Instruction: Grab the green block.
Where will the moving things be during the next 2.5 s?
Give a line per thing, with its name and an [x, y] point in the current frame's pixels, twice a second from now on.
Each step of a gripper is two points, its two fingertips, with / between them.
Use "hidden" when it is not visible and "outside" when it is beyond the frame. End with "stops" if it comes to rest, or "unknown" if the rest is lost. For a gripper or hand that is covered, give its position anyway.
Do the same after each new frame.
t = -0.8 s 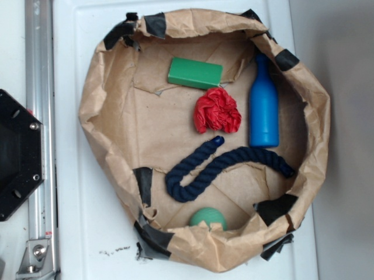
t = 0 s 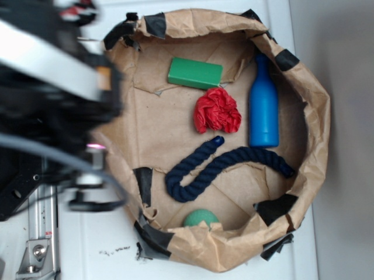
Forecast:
robot gripper: [88, 149]/[97, 79] [147, 123]/[158, 63] [165, 106]/[176, 51] [171, 97]/[183, 47] [184, 91]/[193, 55] [182, 89]/[190, 59]

